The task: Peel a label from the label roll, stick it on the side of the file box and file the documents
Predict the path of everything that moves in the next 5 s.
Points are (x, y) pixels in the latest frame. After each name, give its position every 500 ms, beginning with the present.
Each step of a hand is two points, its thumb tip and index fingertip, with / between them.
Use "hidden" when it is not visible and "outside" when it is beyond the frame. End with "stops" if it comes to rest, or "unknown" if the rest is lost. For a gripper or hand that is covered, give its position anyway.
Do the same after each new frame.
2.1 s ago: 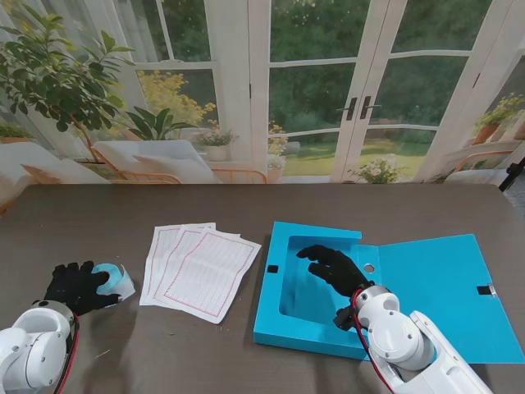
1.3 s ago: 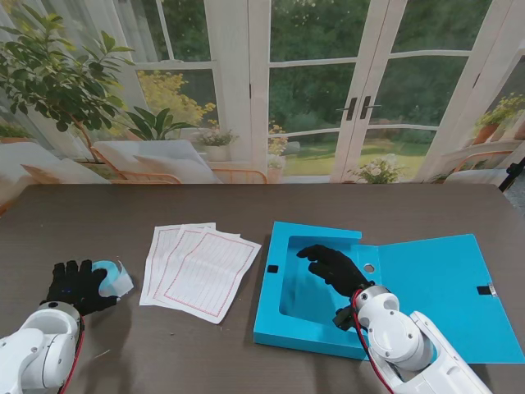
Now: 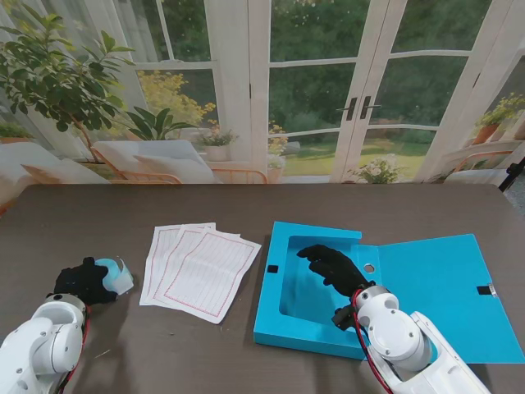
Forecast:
blue label roll: (107, 279) (108, 280) (109, 280) (111, 285) (113, 279) (124, 262) (168, 255) (199, 257) (211, 257) (216, 258) (219, 259)
white label: (123, 282) (126, 283) (129, 284) (131, 289) (133, 284) (145, 267) (189, 259) (220, 259) (231, 257) (236, 257) (239, 257)
left hand: (116, 295)/(107, 270) (117, 298)/(110, 271) (118, 300)/(112, 271) (118, 306)/(115, 277) (119, 300)/(118, 270) (130, 285)/(129, 253) (173, 277)/(170, 244) (202, 278)/(202, 243) (214, 275)/(214, 241) (220, 274)/(219, 242) (224, 272)/(223, 242)
right hand: (309, 266)/(297, 254) (310, 266)/(298, 254) (311, 265)/(298, 254) (312, 264)/(299, 254) (312, 264)/(300, 253) (313, 263)/(300, 252) (314, 260)/(301, 248) (312, 251)/(299, 239) (296, 237)/(288, 223) (279, 239)/(272, 225) (267, 246)/(258, 231)

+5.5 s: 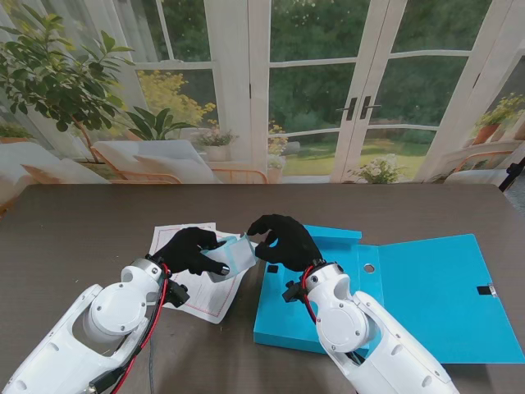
white label: (241, 256) (242, 256) (243, 257) (242, 259) (242, 260) (242, 261) (241, 263) (239, 263) (238, 264) stops
right hand: (256, 250)/(248, 233) (252, 250)/(249, 237) (246, 248)/(247, 238) (244, 249)/(245, 240) (247, 252)/(243, 242) (245, 254)/(240, 243) (243, 253)/(239, 246) (242, 256)/(236, 247) (241, 260)/(234, 247) stops

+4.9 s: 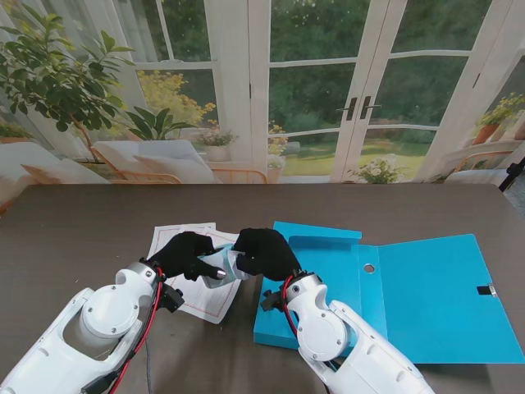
blue label roll: (217, 265) (214, 265) (212, 264) (212, 265) (212, 266) (212, 267) (212, 267) (211, 267) (208, 266) (197, 264) (165, 261)
white label: (235, 265) (233, 267) (227, 266) (228, 267) (227, 268) (227, 270) (226, 271) (225, 272) (223, 274) (227, 269) (241, 256)
left hand: (225, 274)/(223, 248) (222, 273)/(221, 248) (220, 272)/(218, 247) (220, 273)/(219, 248) (220, 274)/(219, 249) (219, 275)/(219, 250) (219, 275)/(218, 251) (217, 276)/(217, 251) (213, 275)/(214, 250) (206, 272)/(204, 248) (176, 270)/(171, 246)
right hand: (238, 259)/(232, 249) (237, 261)/(231, 250) (236, 261)/(233, 251) (235, 262)/(230, 250) (233, 262)/(228, 251) (230, 262)/(227, 252) (227, 263)/(226, 254) (224, 265)/(226, 256) (223, 266)/(227, 258) (228, 261)/(232, 254) (244, 249)/(248, 241)

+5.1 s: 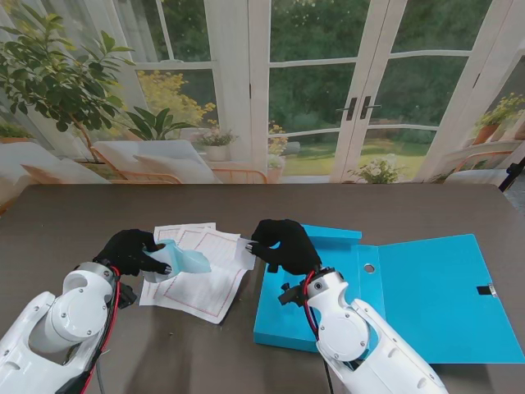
blue label roll: (158, 261) (124, 262) (105, 265) (104, 275) (101, 278) (99, 278) (98, 278) (98, 276) stops
white label: (244, 254) (252, 256) (255, 260) (254, 260) (254, 260) (254, 260) (254, 260) (254, 260) (254, 260) (254, 260) (255, 247)
left hand: (170, 270)/(165, 245) (139, 271)/(131, 248) (123, 272)/(111, 252) (121, 284)/(110, 263) (116, 289)/(105, 268) (114, 289)/(104, 268) (112, 290)/(103, 268) (108, 283)/(102, 265) (109, 278)/(103, 265) (119, 263)/(103, 247) (156, 253)/(149, 240)
right hand: (247, 246)/(252, 239) (254, 249)/(258, 241) (258, 252)/(262, 245) (258, 253)/(262, 245) (258, 253)/(262, 245) (258, 253)/(262, 245) (258, 253)/(262, 245) (258, 253)/(262, 245) (258, 252)/(262, 245) (258, 252)/(262, 245) (258, 240)/(263, 233)

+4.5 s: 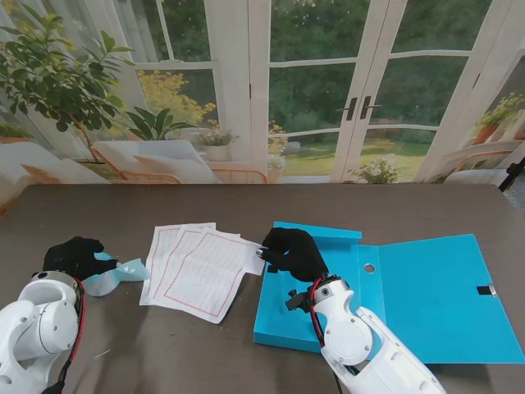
white label: (254, 260) (255, 246) (255, 233) (252, 234) (249, 234) (247, 235) (246, 237) (246, 238) (245, 239) (241, 239) (231, 240)
left hand: (119, 263)/(103, 247) (158, 252)/(151, 240) (195, 241)/(196, 233) (210, 243)/(211, 234) (225, 245)/(227, 236) (234, 245)/(236, 236) (237, 245)/(236, 236) (240, 245)/(236, 235) (241, 245)/(236, 234) (236, 244)/(232, 234) (227, 245)/(222, 235)
right hand: (258, 252)/(262, 245) (258, 239)/(263, 232) (258, 227)/(263, 220) (254, 227)/(259, 220) (250, 228)/(256, 221) (248, 229)/(253, 221) (247, 230)/(253, 223) (246, 232)/(252, 224) (247, 233)/(252, 225) (252, 234)/(256, 226) (263, 236)/(267, 227)

